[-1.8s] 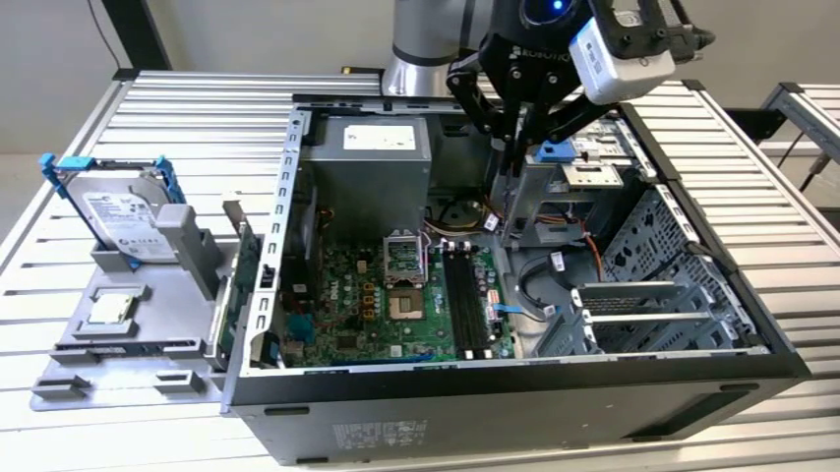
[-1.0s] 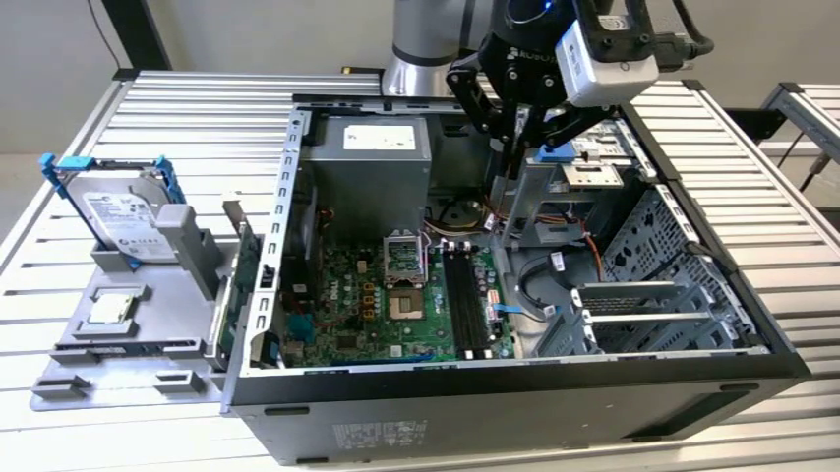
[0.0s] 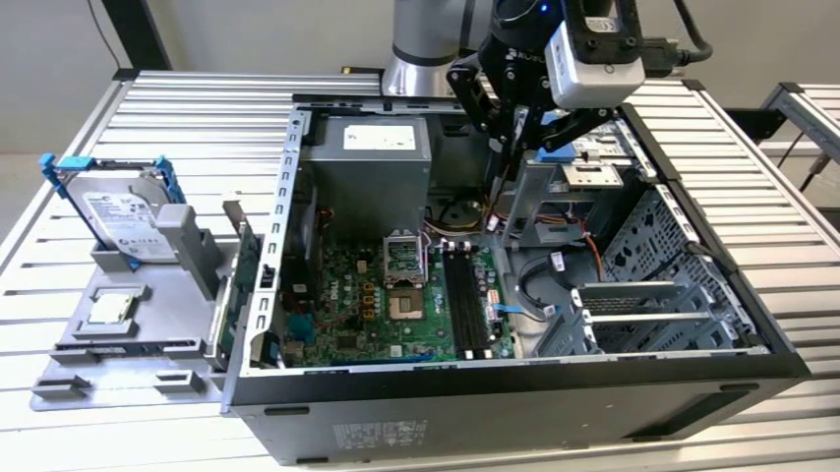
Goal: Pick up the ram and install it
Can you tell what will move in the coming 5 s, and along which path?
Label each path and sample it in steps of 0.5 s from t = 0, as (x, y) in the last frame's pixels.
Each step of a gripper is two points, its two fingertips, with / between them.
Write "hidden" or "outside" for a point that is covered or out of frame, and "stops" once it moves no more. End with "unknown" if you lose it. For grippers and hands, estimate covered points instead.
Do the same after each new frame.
blue RAM stick: (500, 185) (502, 187) (504, 190) (505, 192) (507, 194) (509, 198) (511, 208) (516, 218) (525, 227) (527, 233) (527, 238)
gripper: (508, 175)/(508, 175) (508, 175)/(508, 175) (508, 176)/(508, 176) (508, 177)/(508, 177) (507, 179)/(507, 179) (506, 183)/(506, 183) (506, 190)/(506, 190) (516, 198)/(516, 198) (523, 203)/(523, 203) (524, 207)/(524, 207) (523, 212)/(523, 212)

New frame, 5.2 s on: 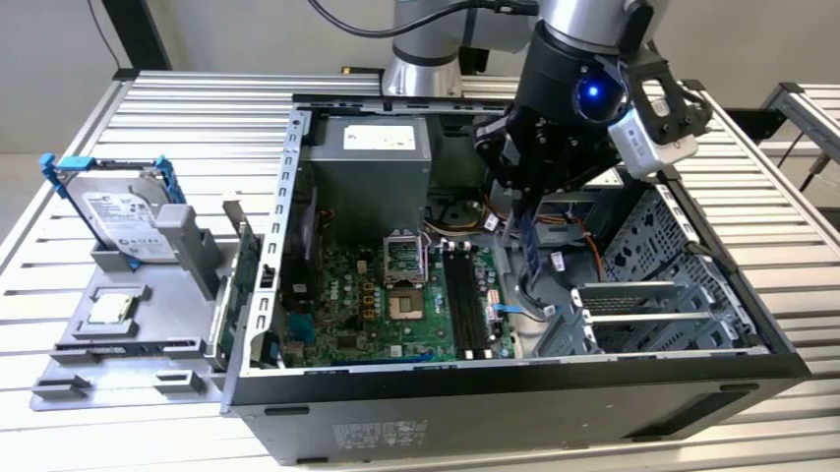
blue RAM stick: (528, 240) (525, 246) (523, 253) (517, 258) (505, 260) (502, 266) (500, 271) (498, 276) (496, 281) (494, 285) (491, 290)
gripper: (522, 214)/(522, 214) (521, 220)/(521, 220) (519, 226)/(519, 226) (511, 230)/(511, 230) (501, 234)/(501, 234) (497, 240)/(497, 240) (496, 245)/(496, 245) (495, 251)/(495, 251) (494, 258)/(494, 258) (490, 264)/(490, 264) (485, 267)/(485, 267)

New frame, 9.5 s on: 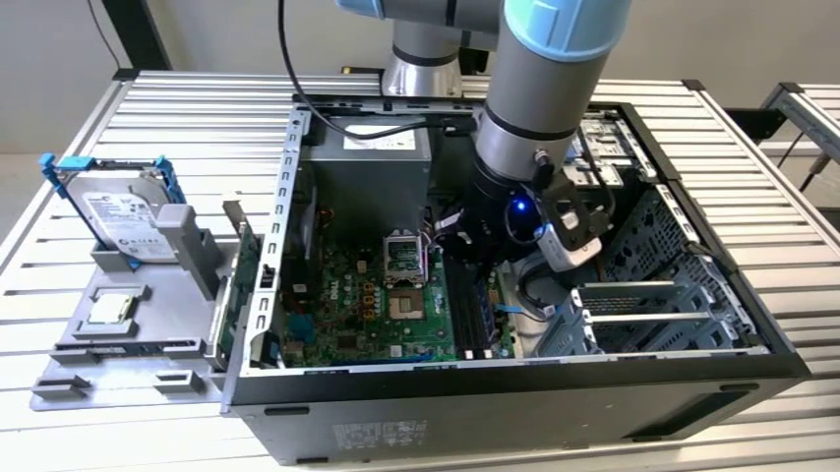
gripper: (480, 276)/(480, 276) (480, 276)/(480, 276) (479, 277)/(479, 277) (479, 277)/(479, 277) (478, 278)/(478, 278) (478, 278)/(478, 278) (478, 281)/(478, 281) (477, 281)/(477, 281) (514, 274)/(444, 276) (518, 264)/(446, 266) (521, 256)/(447, 258)

